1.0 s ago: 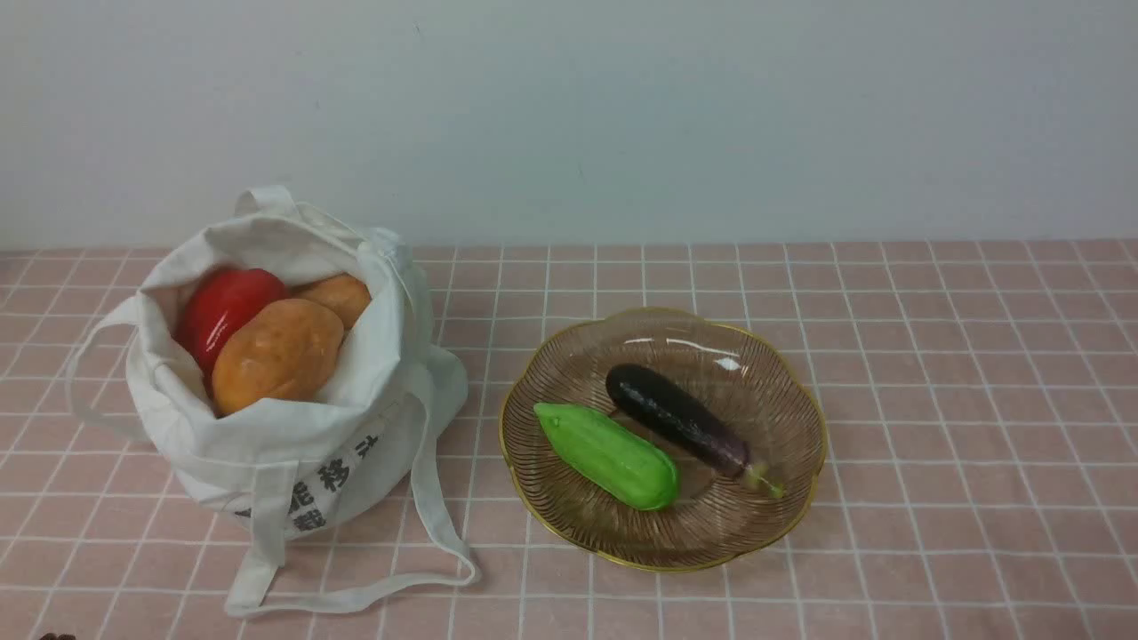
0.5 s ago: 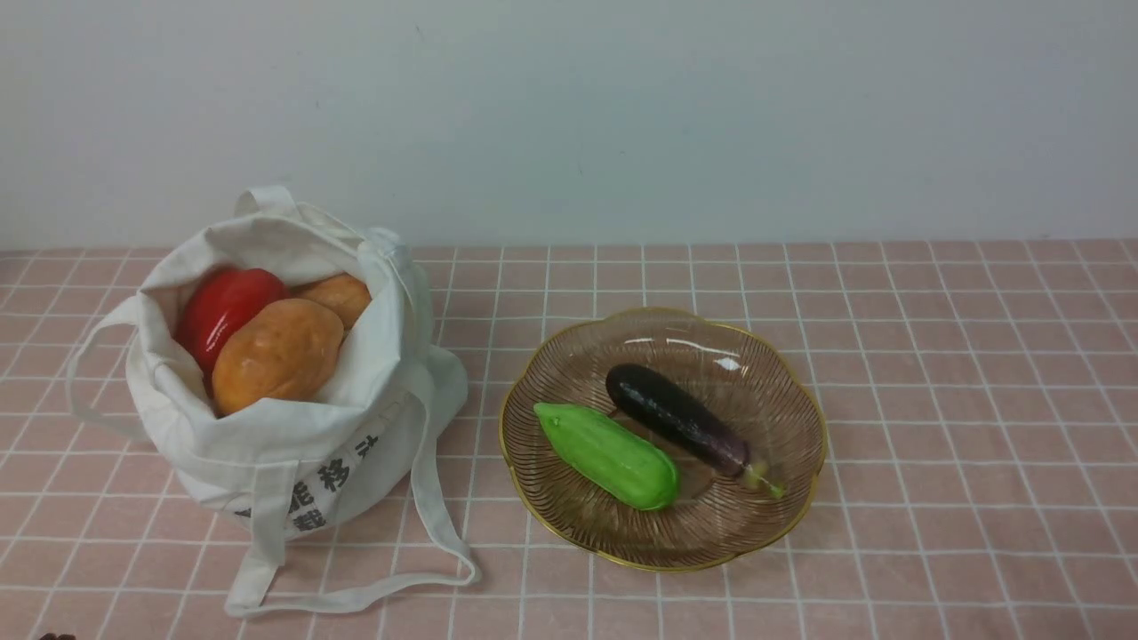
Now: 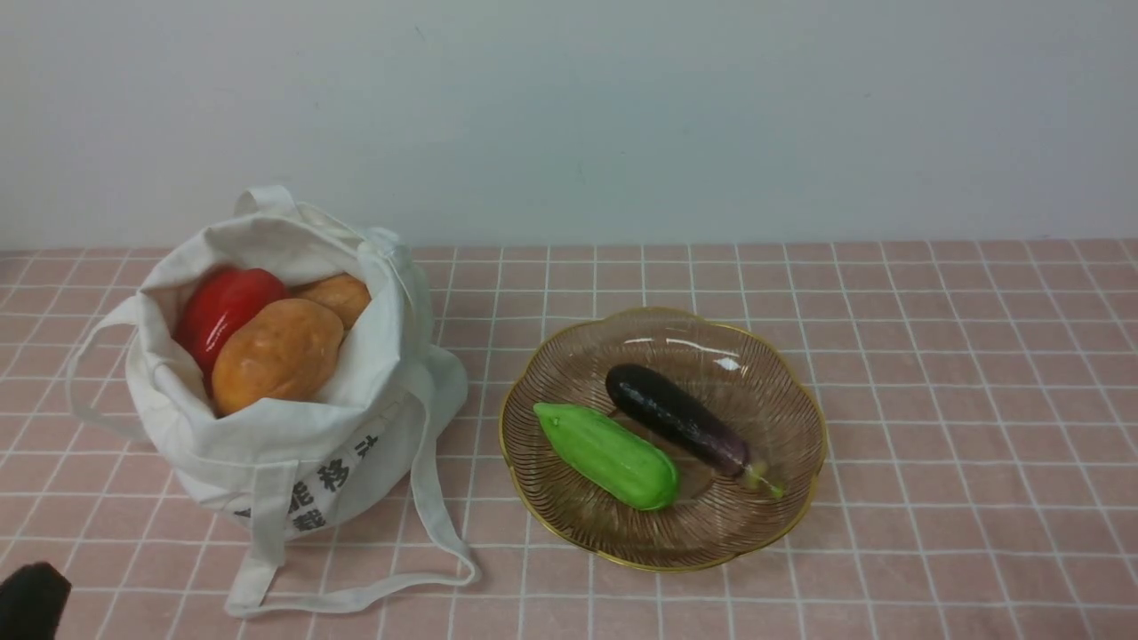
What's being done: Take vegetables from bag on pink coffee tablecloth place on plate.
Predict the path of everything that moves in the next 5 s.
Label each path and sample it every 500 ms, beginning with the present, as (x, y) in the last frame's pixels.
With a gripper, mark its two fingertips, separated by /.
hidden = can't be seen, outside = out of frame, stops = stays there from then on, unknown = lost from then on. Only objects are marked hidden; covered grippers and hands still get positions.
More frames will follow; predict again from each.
brown potato: (277, 361) (277, 361) (277, 361) (277, 361) (276, 359) (274, 353) (303, 358) (459, 405) (615, 452) (675, 498) (678, 504)
green gourd: (610, 455) (610, 455) (610, 455) (610, 455) (610, 455) (610, 455) (609, 454) (606, 451) (602, 448) (584, 446) (588, 441)
robot's left gripper: (57, 593)/(57, 593) outside (65, 297)/(65, 297) (236, 311)/(252, 317) (242, 309)/(308, 337) (265, 337)/(323, 361) (250, 277)/(308, 304) (589, 315)/(638, 367) (673, 432)/(717, 478) (668, 412)/(731, 468) (620, 131)/(624, 134)

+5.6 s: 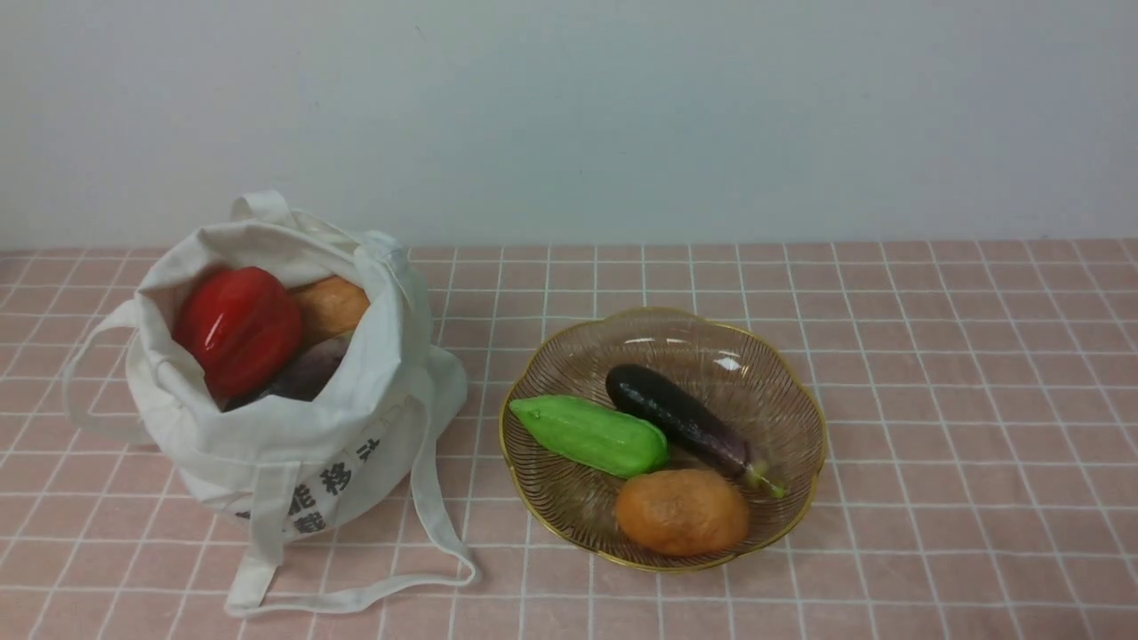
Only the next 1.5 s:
robot's left gripper: outside (6, 285)/(6, 285) (41, 586)/(41, 586) outside

